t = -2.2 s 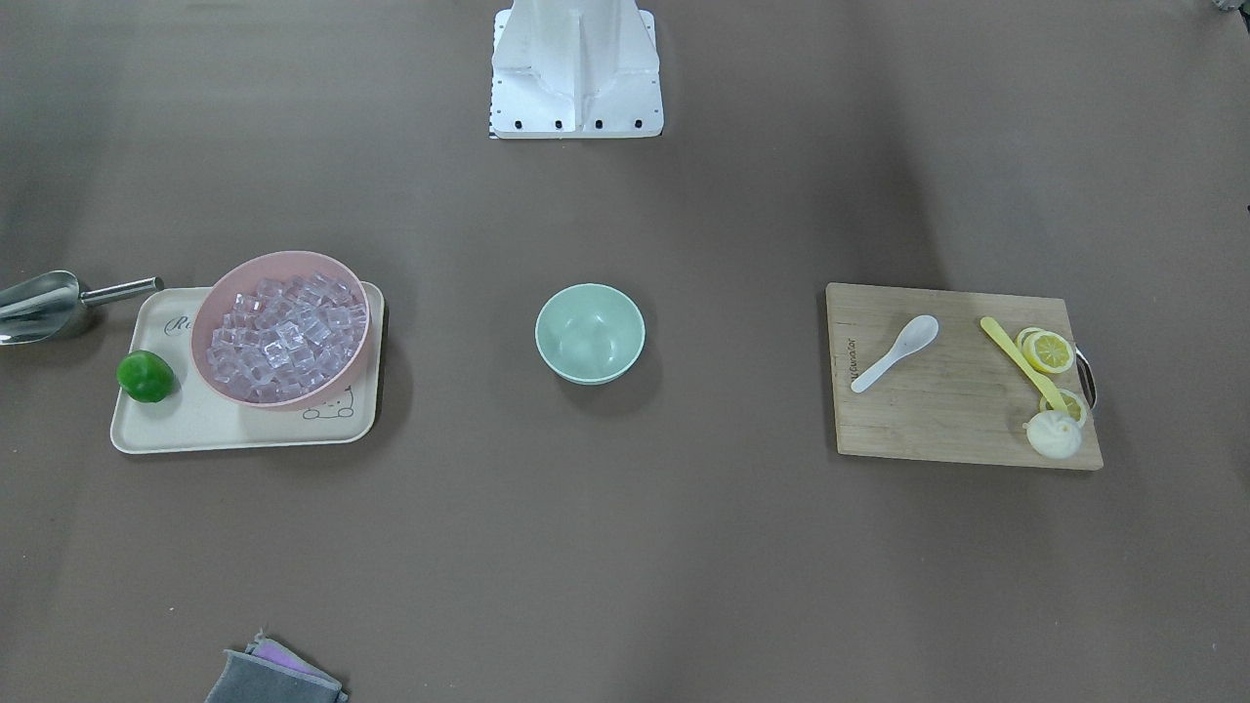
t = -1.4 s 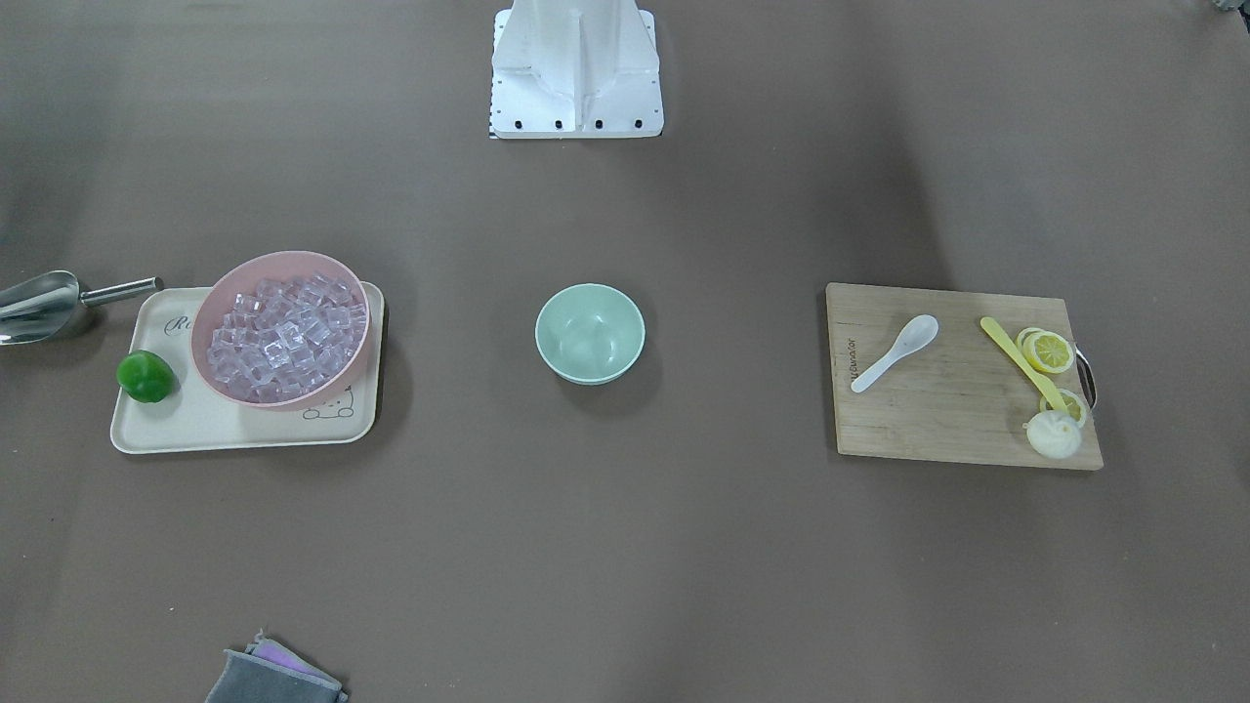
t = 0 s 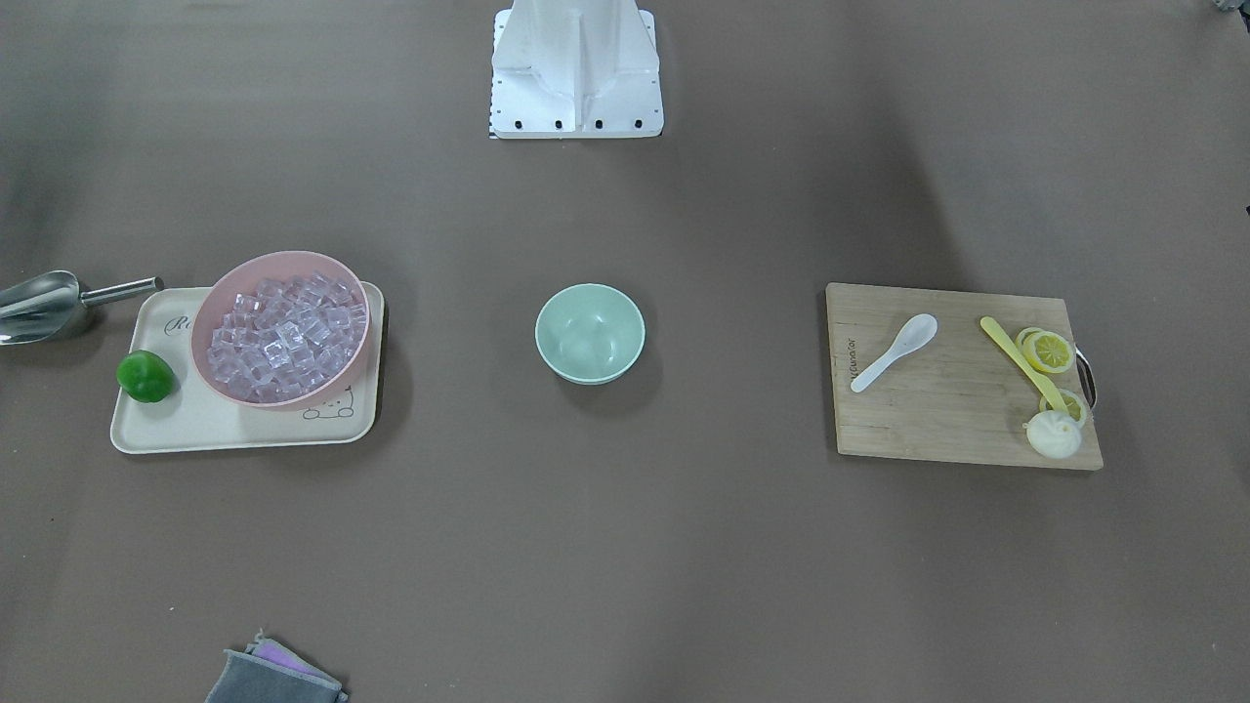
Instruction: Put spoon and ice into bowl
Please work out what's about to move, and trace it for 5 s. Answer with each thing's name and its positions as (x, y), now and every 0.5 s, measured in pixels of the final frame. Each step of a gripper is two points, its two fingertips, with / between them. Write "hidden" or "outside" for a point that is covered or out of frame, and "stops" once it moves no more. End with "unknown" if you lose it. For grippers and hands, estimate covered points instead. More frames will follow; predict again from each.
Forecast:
clear ice cube: (285, 334) (285, 334) (285, 334) (285, 334) (285, 334) (285, 334) (305, 327) (348, 311) (391, 295) (463, 290) (537, 284)
robot's left gripper: outside outside/(1205, 264) (1147, 359)/(1078, 329) (1045, 384)/(982, 348) (1011, 385)/(950, 349) (993, 385)/(933, 349) (993, 385)/(932, 349) (989, 384)/(929, 350) (939, 386)/(884, 356) (914, 380)/(865, 352) (888, 372)/(861, 356)
robot's right gripper: outside outside (133, 306)/(58, 343) (279, 306)/(210, 350) (314, 319)/(261, 350) (306, 324)/(261, 348) (298, 331)/(274, 343) (302, 324)/(285, 333) (393, 296)/(376, 304) (534, 279)/(517, 286) (574, 282)/(558, 289)

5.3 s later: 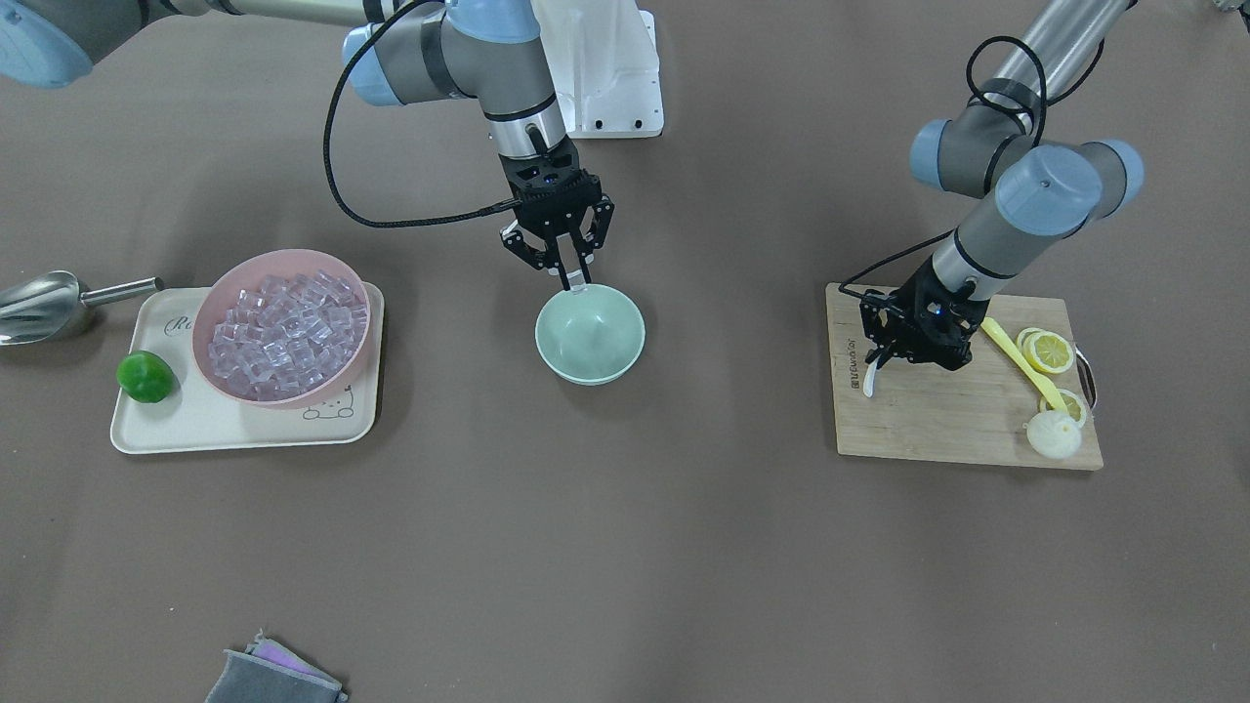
white spoon: (881, 355) (786, 351) (691, 346) (596, 342) (593, 347) stops
clear ice cube: (576, 281) (577, 304) (577, 326) (578, 348) stops
robot's left gripper: (878, 367)/(865, 360) (852, 364)/(848, 362) (716, 353)/(711, 351) (591, 338)/(586, 336) (603, 362)/(563, 349) (763, 387)/(689, 367) (1108, 350)/(1024, 321) outside/(1186, 268) outside/(1241, 256) outside/(1248, 268) outside
robot's right gripper: (583, 285)/(567, 290) (606, 270)/(559, 284) (496, 235)/(424, 259) (332, 243)/(253, 266) (298, 249)/(216, 272) (190, 265)/(101, 289) outside outside outside outside outside

